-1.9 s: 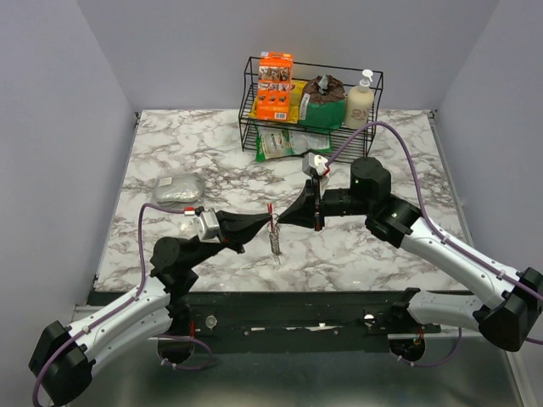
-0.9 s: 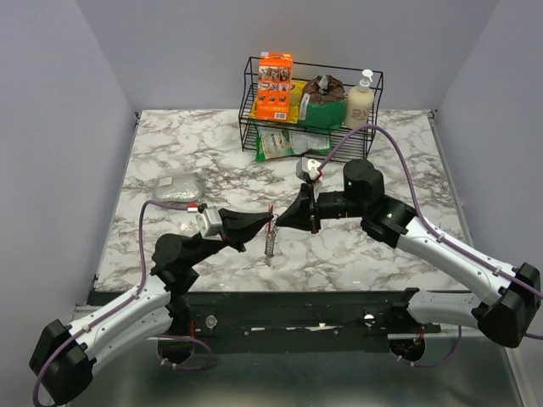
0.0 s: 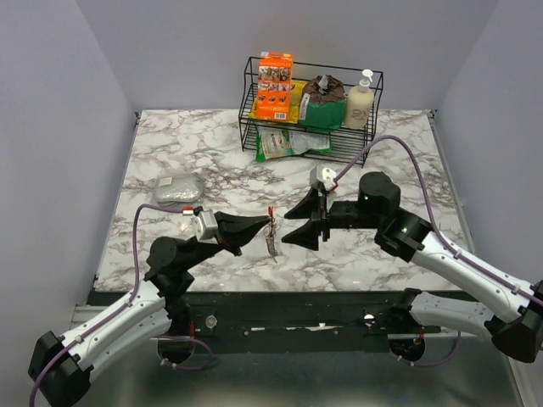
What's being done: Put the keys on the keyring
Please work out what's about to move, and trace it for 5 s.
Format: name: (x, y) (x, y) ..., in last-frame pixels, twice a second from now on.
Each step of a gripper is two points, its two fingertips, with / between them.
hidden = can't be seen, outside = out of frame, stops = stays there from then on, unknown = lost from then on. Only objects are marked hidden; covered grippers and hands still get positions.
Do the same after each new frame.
metal keyring holder with red handle and keys: (271, 232) (273, 242) (272, 242) (270, 242) (270, 243) (274, 239) (278, 238) (278, 241) (280, 242) (281, 241) (277, 245)
robot's left gripper: (269, 217)/(269, 217) (272, 225)/(272, 225) (272, 227)/(272, 227) (272, 228)/(272, 228) (271, 227)/(271, 227) (269, 223)/(272, 236) (272, 211)/(277, 233) (274, 218)/(278, 237) (279, 222)/(281, 228) (281, 226)/(281, 226) (278, 232)/(278, 232)
robot's right gripper: (281, 239)/(284, 216) (280, 224)/(283, 205) (277, 230)/(278, 214) (274, 229)/(274, 224) (274, 228)/(274, 228) (276, 226)/(276, 226) (279, 226)/(279, 226) (282, 229)/(282, 229) (282, 229)/(282, 229) (282, 228)/(282, 228) (281, 224)/(284, 214)

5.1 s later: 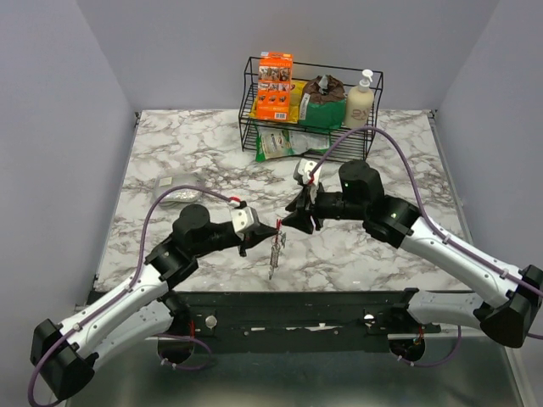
metal keyring holder with red handle and keys: (277, 246) (271, 232) (274, 231) (272, 232) (270, 230) (268, 229) (273, 230) (271, 232) (271, 232) (278, 232) (293, 209)
robot's left gripper: (278, 230)/(278, 230) (270, 220)/(270, 220) (269, 215)/(269, 215) (270, 214)/(270, 214) (270, 214)/(270, 214) (271, 214)/(271, 214) (271, 215)/(271, 215) (270, 215)/(270, 215) (270, 216)/(270, 216) (276, 217)/(276, 217) (294, 193)/(294, 193)
robot's right gripper: (281, 222)/(285, 209) (284, 227)/(289, 209) (281, 231)/(285, 206) (278, 225)/(279, 213) (277, 221)/(278, 218) (276, 221)/(276, 221) (277, 224)/(278, 215) (286, 232)/(294, 199) (285, 233)/(294, 200) (285, 236)/(294, 205) (290, 232)/(301, 202)

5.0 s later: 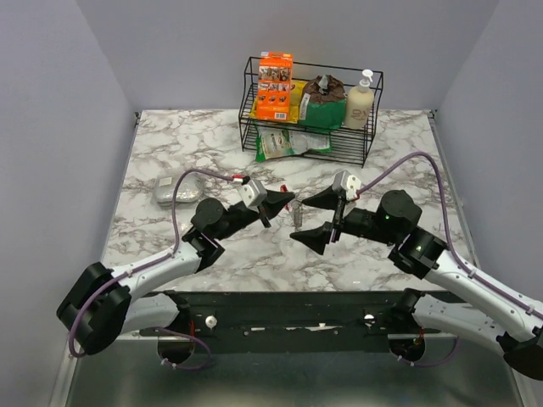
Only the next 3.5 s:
metal keyring holder with red handle and keys: (294, 209) (294, 223) (288, 235) (286, 241) stops
robot's left gripper: (294, 193)/(294, 193) (292, 214)/(292, 214) (279, 239)/(279, 239) (270, 231)/(282, 245) (268, 214)/(288, 232) (262, 214)/(286, 224) (254, 216)/(280, 221) (240, 213)/(267, 215)
robot's right gripper: (290, 232)/(301, 201) (294, 227)/(308, 199) (291, 229)/(305, 202) (289, 230)/(303, 203) (288, 230)/(302, 203) (287, 231)/(300, 205) (295, 235)/(312, 215) (322, 213)/(350, 207)

